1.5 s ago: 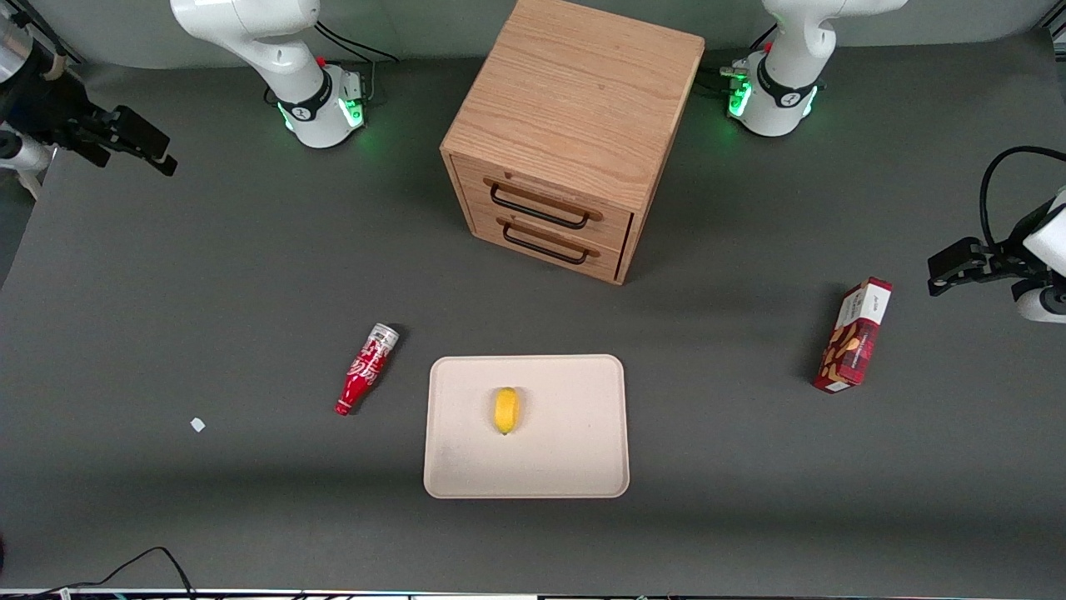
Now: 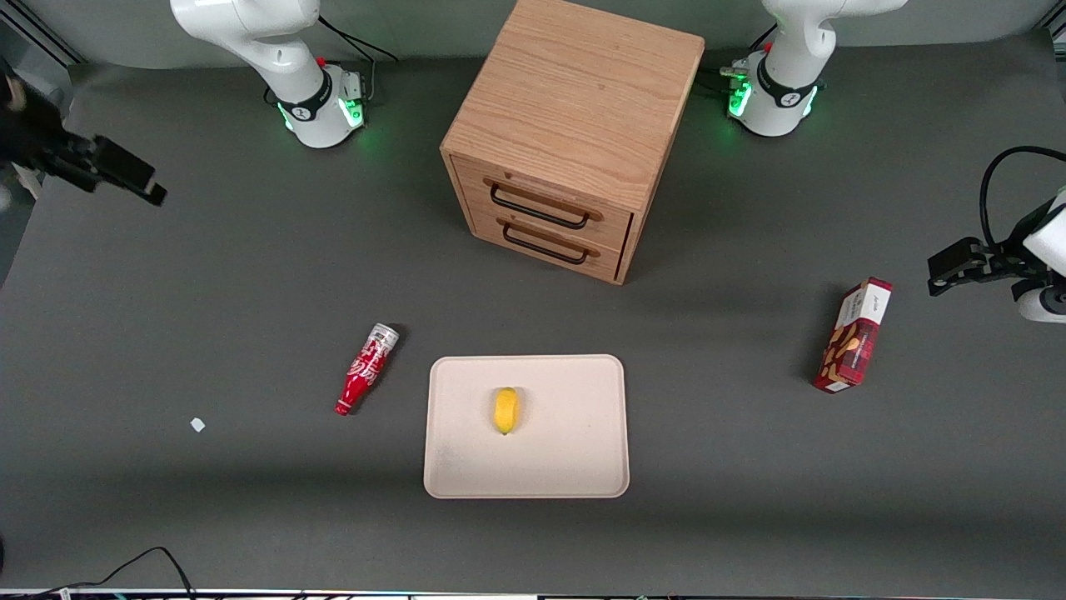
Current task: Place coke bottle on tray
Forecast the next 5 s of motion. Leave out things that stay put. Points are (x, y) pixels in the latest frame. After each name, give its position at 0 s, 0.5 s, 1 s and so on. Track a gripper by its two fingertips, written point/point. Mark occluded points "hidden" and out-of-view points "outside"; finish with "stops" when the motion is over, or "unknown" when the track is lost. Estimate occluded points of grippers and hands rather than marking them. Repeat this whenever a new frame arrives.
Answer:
red coke bottle: (368, 367) (368, 367) (368, 367) (368, 369) (359, 369) (306, 350) (352, 362) (422, 394) (441, 407) stops
gripper: (103, 189)/(164, 202) (282, 294)/(324, 327) (343, 347)/(375, 377) (361, 356)/(387, 382) (365, 362)/(383, 377) (296, 342)/(325, 352) (331, 342)/(365, 344) (423, 393)/(449, 395) (440, 403)/(464, 405) (428, 406)/(468, 410) (423, 411)/(466, 415)

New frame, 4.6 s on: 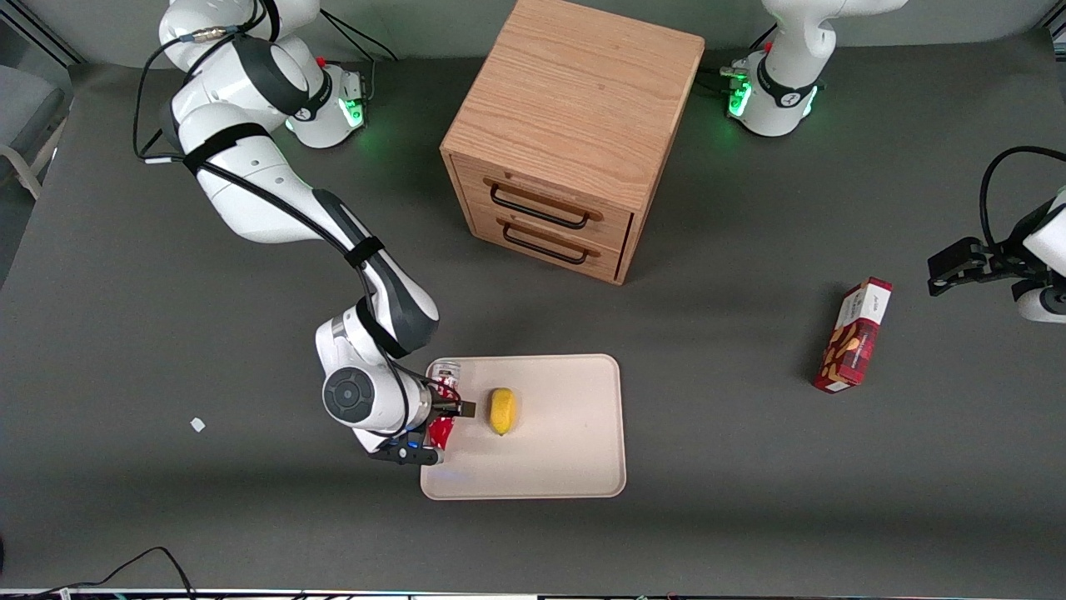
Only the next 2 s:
gripper: (426, 407)/(468, 410) (420, 411)/(464, 415) (300, 340)/(361, 346) (105, 209)/(175, 219) (124, 171)/(184, 179)

